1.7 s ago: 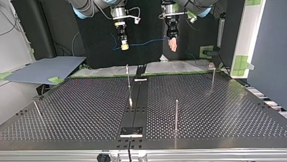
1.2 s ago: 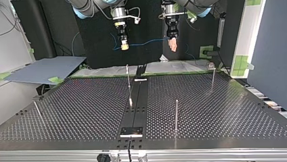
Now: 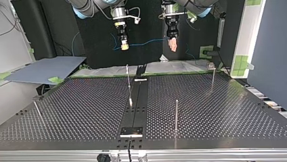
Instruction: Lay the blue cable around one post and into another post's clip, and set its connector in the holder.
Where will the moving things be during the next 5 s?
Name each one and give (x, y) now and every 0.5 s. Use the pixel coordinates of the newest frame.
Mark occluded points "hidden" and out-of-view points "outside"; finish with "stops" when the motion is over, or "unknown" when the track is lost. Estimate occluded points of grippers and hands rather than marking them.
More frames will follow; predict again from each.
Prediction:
blue cable: (153, 41) (153, 41) (153, 41) (153, 41) (153, 41) (153, 41) (153, 39) (153, 38) (155, 38) (156, 38) (158, 46)
robot's left gripper: (172, 44) (172, 44) (172, 44) (172, 44) (172, 44) (172, 44) (172, 43) (177, 39) (178, 37) (181, 39) (179, 45)
robot's right gripper: (125, 47) (125, 47) (125, 47) (125, 47) (125, 47) (125, 46) (124, 45) (124, 45) (124, 45) (129, 46) (136, 50)

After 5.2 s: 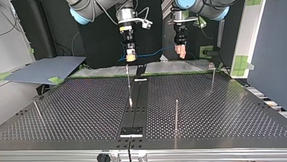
blue cable: (159, 51) (155, 61) (146, 73) (148, 79) (150, 90) (155, 94) (158, 102) (160, 110) (162, 118) (163, 121) (163, 120)
robot's left gripper: (181, 50) (185, 61) (189, 73) (190, 85) (196, 96) (199, 106) (197, 111) (196, 123) (198, 131) (201, 143) (202, 139)
robot's right gripper: (131, 58) (114, 73) (87, 86) (93, 91) (94, 100) (96, 107) (100, 115) (99, 120) (92, 116) (86, 109) (86, 107)

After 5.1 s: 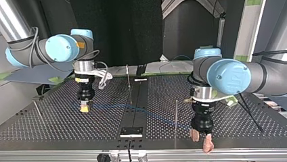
blue cable: (163, 120) (158, 110) (157, 111) (156, 111) (153, 108) (152, 103) (152, 100) (152, 101) (152, 101) (152, 99) (152, 95)
robot's left gripper: (201, 137) (189, 120) (184, 110) stops
robot's right gripper: (87, 106) (87, 104) (87, 96) (91, 82) (88, 70) (87, 57) (89, 47) (86, 51) (87, 51) (89, 48) (91, 42)

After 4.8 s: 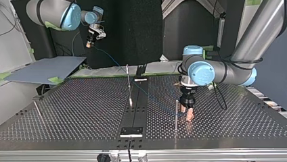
blue cable: (152, 98) (152, 91) (152, 89) (153, 89) (154, 89) (154, 89) stops
robot's right gripper: (90, 45) (93, 33) (96, 31) (95, 39) (99, 45) (98, 50) (97, 58) (93, 66) (94, 67) (97, 64) (97, 64)

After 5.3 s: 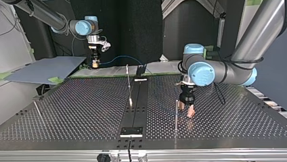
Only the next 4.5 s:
robot's left gripper: (186, 107) (184, 105) (186, 99) (199, 101) (216, 111) (204, 107) (197, 98) (196, 98) stops

